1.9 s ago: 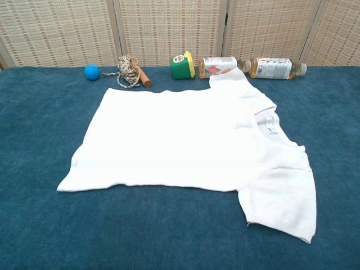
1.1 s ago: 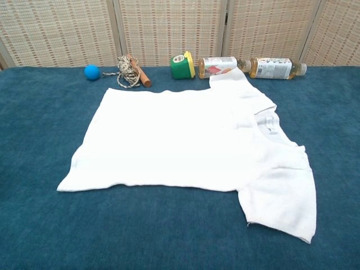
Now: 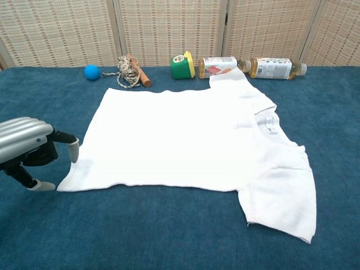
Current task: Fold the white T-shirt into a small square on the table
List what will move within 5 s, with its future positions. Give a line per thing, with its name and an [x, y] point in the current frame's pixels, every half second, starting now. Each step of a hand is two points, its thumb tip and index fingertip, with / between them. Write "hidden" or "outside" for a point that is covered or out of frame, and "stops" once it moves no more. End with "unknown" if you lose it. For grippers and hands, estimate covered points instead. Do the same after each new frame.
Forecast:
left robot hand: [54, 187]/[74, 162] [62, 193]/[82, 170] [66, 192]/[83, 170] [73, 184]/[84, 173] [77, 176]/[83, 174] [79, 172]/[82, 172] [78, 172]/[81, 172] stops
right robot hand: outside outside outside outside outside outside outside [328, 199]/[316, 178] [314, 197]/[305, 179] [307, 195]/[298, 179] [301, 185]/[295, 178]

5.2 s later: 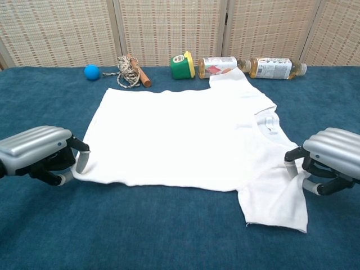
white T-shirt: [197, 142] [199, 144] [203, 157] [200, 188] [194, 206] [195, 201] [200, 189] [199, 183] [195, 182] stops
left robot hand: [76, 173]/[79, 172] [57, 167]/[58, 165] [33, 168]/[35, 165] outside outside outside [47, 156]/[49, 153] [74, 143]/[76, 141] [78, 142]/[83, 139] [76, 142]/[94, 123] [67, 139]/[88, 101]
right robot hand: [299, 181]/[295, 178] [319, 177]/[314, 174] [343, 176]/[337, 173] outside outside outside [358, 172]/[354, 168] [323, 158]/[313, 151] [307, 156]/[298, 148] [299, 154]/[291, 146] [289, 138]/[282, 130]

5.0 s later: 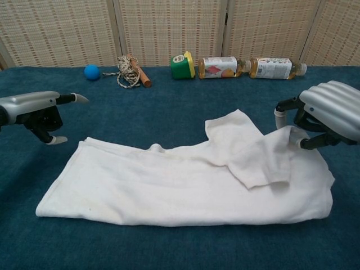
left robot hand: [67, 139]/[88, 101] [62, 140]/[83, 101] [58, 141]/[78, 102] [54, 137]/[73, 98] [49, 133]/[69, 93] [49, 132]/[67, 92] [46, 133]/[64, 93] [42, 132]/[60, 92] [39, 132]/[57, 91] [35, 134]/[52, 93] [33, 134]/[51, 94]
right robot hand: [289, 138]/[282, 130] [286, 133]/[280, 126] [276, 133]/[271, 127] [272, 142]/[257, 112] [281, 138]/[258, 90] [288, 170]/[264, 144] [276, 171]/[265, 158] [263, 152]/[261, 146] [249, 116]/[252, 112] [244, 111]/[246, 107] [241, 111]/[244, 106]

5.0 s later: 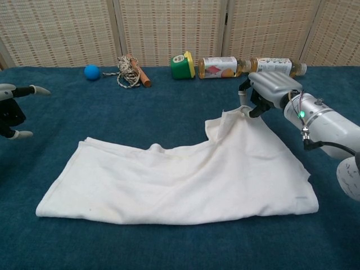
white T-shirt: [190, 178] [190, 178] [190, 178] [190, 178] [190, 178] [189, 178] [185, 182] stops
left robot hand: [33, 134]/[51, 94] [31, 134]/[48, 93] [29, 133]/[46, 92] [30, 136]/[47, 95] [27, 136]/[44, 95] [25, 136]/[43, 95] [29, 138]/[47, 96] [30, 140]/[48, 100] [31, 134]/[50, 93] [51, 129]/[73, 99] [76, 142]/[94, 125]
right robot hand: [241, 111]/[244, 106] [240, 107]/[232, 91] [241, 108]/[231, 85] [247, 124]/[239, 109] [246, 122]/[242, 111] [250, 121]/[248, 114] [267, 147]/[260, 141] [277, 161]/[269, 155] [292, 163]/[270, 145] [331, 90]/[311, 74] [358, 79]/[338, 63]

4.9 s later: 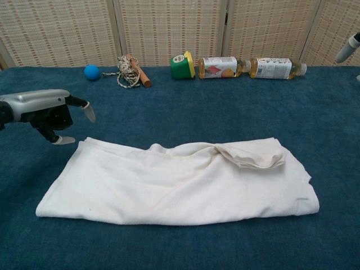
white T-shirt: [183, 183] [183, 183] [183, 183] [183, 183] [183, 183] [183, 183] [183, 183] [183, 181] [179, 178] stops
left robot hand: [75, 140]/[94, 121] [80, 150]/[94, 138] [83, 152]/[97, 143] [85, 152]/[99, 145] [89, 149]/[101, 146] [89, 149]/[101, 146] [92, 147]/[97, 146] [90, 137]/[94, 137] [77, 137]/[83, 133] [67, 136]/[83, 123] [53, 137]/[76, 114]
right robot hand: [357, 78]/[337, 62] [359, 84]/[344, 67] [359, 86]/[350, 67] outside outside outside outside outside outside outside outside

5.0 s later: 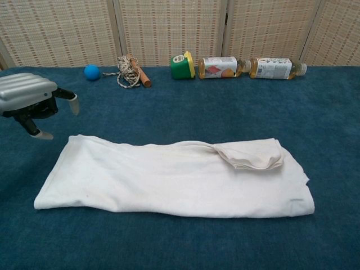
white T-shirt: [178, 178] [178, 178] [178, 178] [178, 178] [178, 178] [178, 178] [178, 177] [177, 177] [158, 175] [95, 173] [57, 172]
left robot hand: [53, 137]/[76, 114] [48, 163]/[70, 148] [44, 170]/[67, 157] [56, 170]/[75, 159] [59, 168]/[72, 161] [59, 168]/[72, 160] [64, 158]/[73, 157] [63, 154]/[68, 155] [32, 147]/[36, 146] outside outside

